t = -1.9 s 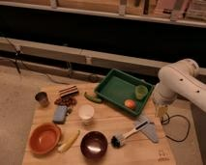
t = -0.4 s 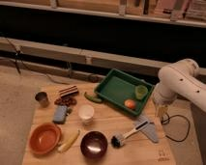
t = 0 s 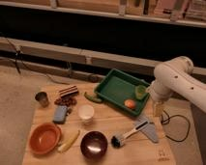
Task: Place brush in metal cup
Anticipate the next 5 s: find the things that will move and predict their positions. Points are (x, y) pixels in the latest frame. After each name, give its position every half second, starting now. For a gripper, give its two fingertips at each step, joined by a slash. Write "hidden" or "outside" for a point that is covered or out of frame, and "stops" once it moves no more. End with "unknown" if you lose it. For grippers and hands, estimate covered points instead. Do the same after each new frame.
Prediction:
robot's right gripper: (155, 117)/(146, 90) (155, 115)/(143, 88) (152, 113)/(139, 87) (149, 108)/(136, 84) (146, 105)/(134, 81) (143, 103)/(131, 80) (139, 101)/(126, 79) (136, 101)/(122, 79) (131, 102)/(120, 83) (125, 119)/(113, 98) (127, 129)/(117, 106)

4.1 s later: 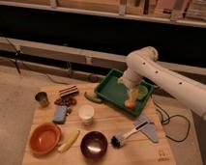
robot's right gripper: (131, 104)/(119, 85) (124, 122)/(112, 101) (129, 129)/(120, 105) (132, 131)/(121, 103) (130, 128)/(117, 101) (122, 124)/(105, 100) (122, 125)/(105, 102) (116, 124)/(102, 105) (120, 141)/(107, 119) (126, 147)/(117, 124) (131, 147)/(124, 124)

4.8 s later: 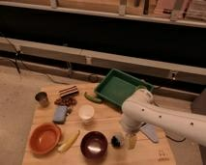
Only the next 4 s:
robot's right gripper: (130, 147)/(121, 124) (132, 149)/(127, 125) (134, 152)/(131, 128) (134, 150)/(130, 127) (135, 148)/(131, 126) (135, 149)/(131, 126) (133, 150)/(128, 124) (131, 150)/(127, 125) (128, 143)/(126, 131)

